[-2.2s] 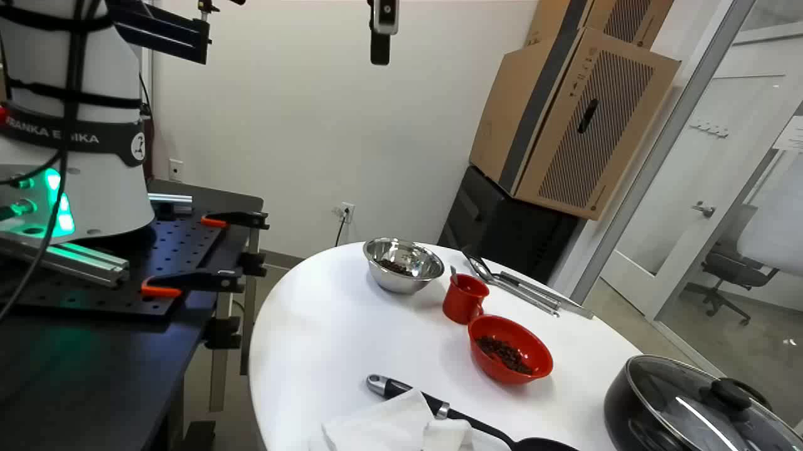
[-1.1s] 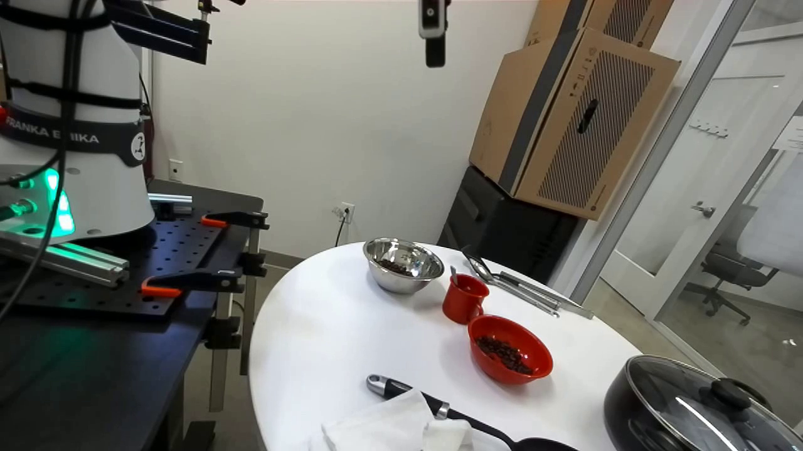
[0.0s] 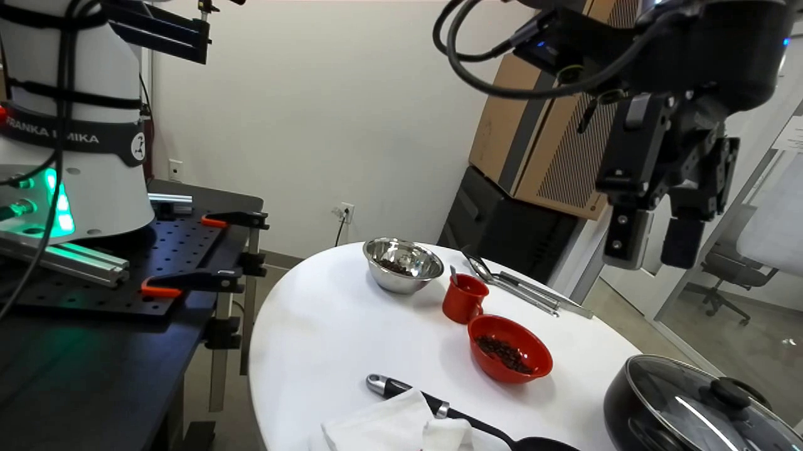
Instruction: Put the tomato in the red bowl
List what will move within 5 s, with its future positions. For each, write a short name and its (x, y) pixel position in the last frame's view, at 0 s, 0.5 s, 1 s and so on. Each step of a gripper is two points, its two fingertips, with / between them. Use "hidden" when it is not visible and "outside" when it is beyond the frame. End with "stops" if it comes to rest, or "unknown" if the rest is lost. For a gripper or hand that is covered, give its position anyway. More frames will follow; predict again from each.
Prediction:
gripper: (625, 271)/(677, 270) (635, 273)/(691, 273) (551, 364)/(648, 380) outside outside outside outside outside outside outside outside

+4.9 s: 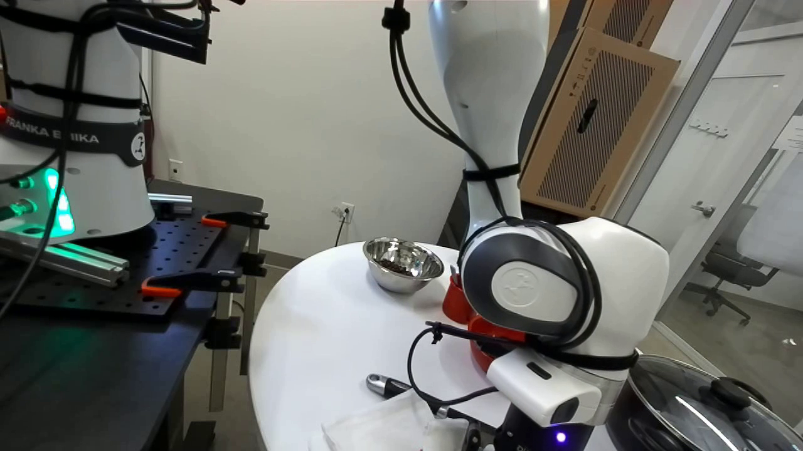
red toy tomato: hidden hidden hidden (592, 413) (563, 354) (552, 339) (535, 331) (516, 332) (508, 345) stops
gripper: outside outside outside (563, 426)/(615, 429) (546, 361)/(582, 357) (532, 345)/(565, 342) (520, 341)/(551, 339) (502, 332)/(528, 329) (494, 352)/(518, 350) (495, 362)/(519, 358) (491, 358)/(527, 353)

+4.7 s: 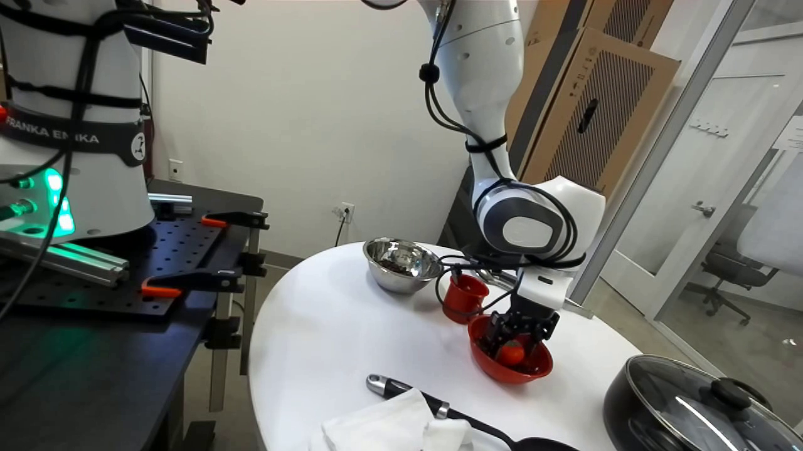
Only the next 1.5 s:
gripper: (493, 361)/(523, 356) (496, 355)/(532, 350) (525, 323)/(562, 314) (522, 285)/(554, 271)

